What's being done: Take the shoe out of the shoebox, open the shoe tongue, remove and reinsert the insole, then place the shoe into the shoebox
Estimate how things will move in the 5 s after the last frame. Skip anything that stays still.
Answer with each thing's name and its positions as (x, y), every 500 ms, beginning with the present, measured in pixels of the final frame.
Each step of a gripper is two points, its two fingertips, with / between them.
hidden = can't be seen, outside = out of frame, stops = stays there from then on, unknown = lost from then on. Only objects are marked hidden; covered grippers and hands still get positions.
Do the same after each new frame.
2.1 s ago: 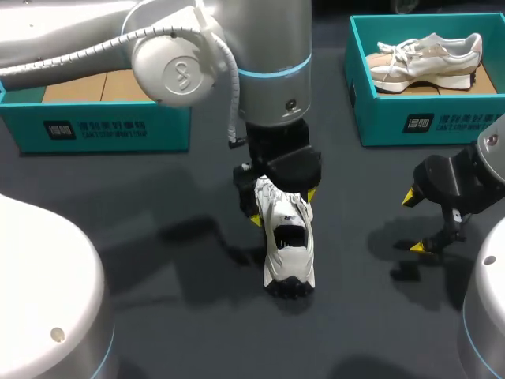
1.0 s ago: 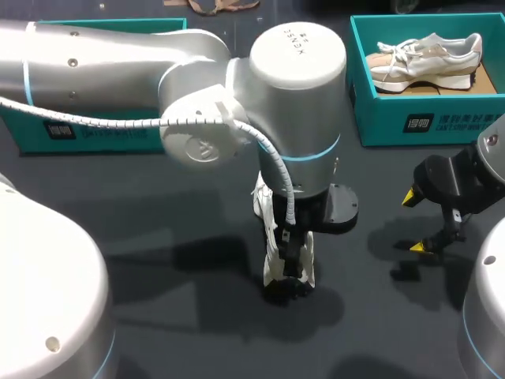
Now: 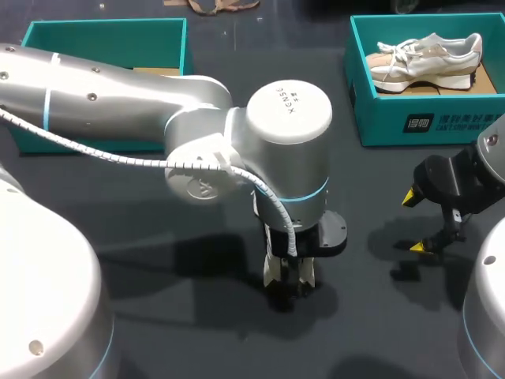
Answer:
white and black sneaker: (286, 235) (286, 227) (282, 201) (264, 148) (230, 93) (205, 64) (174, 42) (130, 15) (111, 7) (99, 5) (88, 2)
robot's left gripper: (292, 260)/(293, 296) (294, 276)/(295, 286) (290, 266)/(290, 273) (267, 202)/(266, 209) (229, 145)/(228, 151) (190, 108)/(188, 113) (186, 100)/(184, 105) (125, 46)/(123, 50) (76, 23)/(74, 26) (56, 13)/(51, 17) (40, 13)/(33, 15)

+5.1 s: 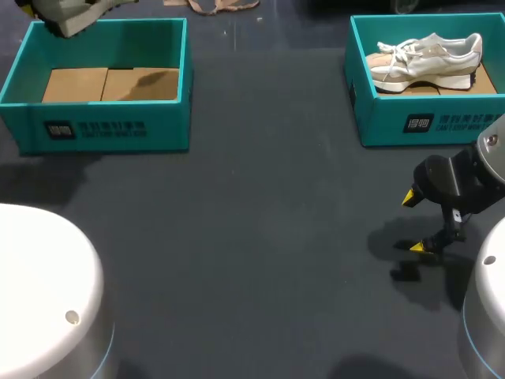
white and black sneaker: (85, 2) (91, 8) (96, 24) (95, 45) (98, 62) (101, 79) (104, 90) (105, 95) stops
robot's left gripper: (40, 13)/(32, 16) (26, 10)/(18, 10) (26, 27)/(18, 26) (26, 41)/(19, 39) (24, 60)/(16, 58) (35, 80)/(28, 78) (40, 96)/(33, 95) (44, 106)/(38, 105) (56, 107)/(33, 102) (63, 80)/(23, 75) (41, 59)/outside

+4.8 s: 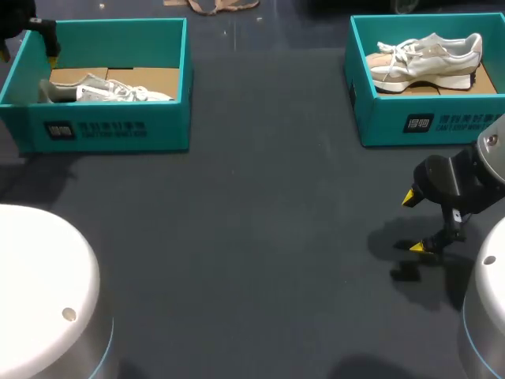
robot's left gripper: (50, 66)/(9, 61) (31, 56)/outside stops
robot's right gripper: (413, 251)/(406, 211) (413, 251)/(406, 211) (424, 214)/(428, 178) (435, 144)/(448, 116) (435, 128)/(448, 105) (441, 105)/(469, 93) (452, 84)/(485, 72) (485, 72)/outside (478, 58)/outside (468, 42)/(503, 34) (470, 45)/outside

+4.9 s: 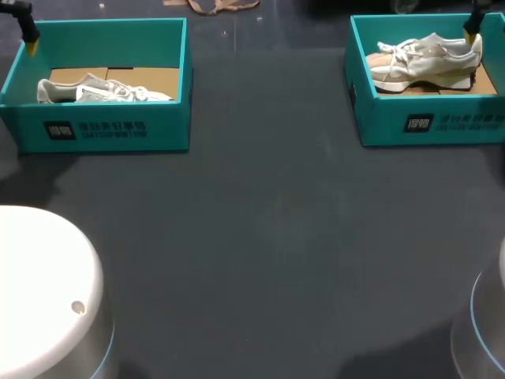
white and beige sneaker: (425, 65) (425, 65) (425, 65) (425, 65) (425, 65) (425, 65) (424, 65) (422, 63) (426, 43) (436, 23) (429, 9)
robot's right gripper: (468, 44)/(503, 36) (467, 36)/outside (462, 41)/(500, 35) (463, 43)/(498, 39) (465, 50)/(493, 47) (459, 60)/(486, 58) (460, 68)/(483, 67) (468, 66)/(476, 65) (480, 44)/(488, 43) (495, 24)/(502, 23) (502, 4)/outside

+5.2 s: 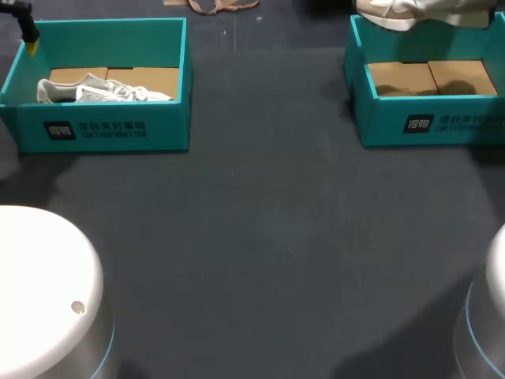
white and beige sneaker: (426, 3) (377, 11) (346, 31) (314, 51) (292, 86) (275, 130) (259, 174) (254, 205) (256, 229) (263, 240) (268, 243)
robot's right gripper: outside (451, 12)/(460, 11) (398, 50)/(407, 49) (379, 64)/(388, 64) (377, 78)/(386, 77) (348, 156)/(358, 155) (342, 176)/(352, 176) (330, 206)/(339, 205) (330, 229)/(338, 230) (338, 240)/(346, 240) (341, 245)/(349, 245)

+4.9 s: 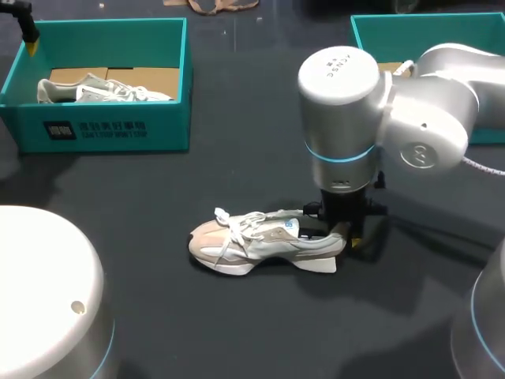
robot's right gripper: (341, 243)/(349, 243) (325, 241)/(357, 242) (305, 206)/(352, 203) (325, 209)/(366, 192) (354, 222)/(377, 192) (383, 231)/(384, 190) (403, 249)/(403, 210) (397, 254)/(397, 217) (389, 253)/(388, 216) (368, 256)/(367, 219) (351, 260)/(350, 223)

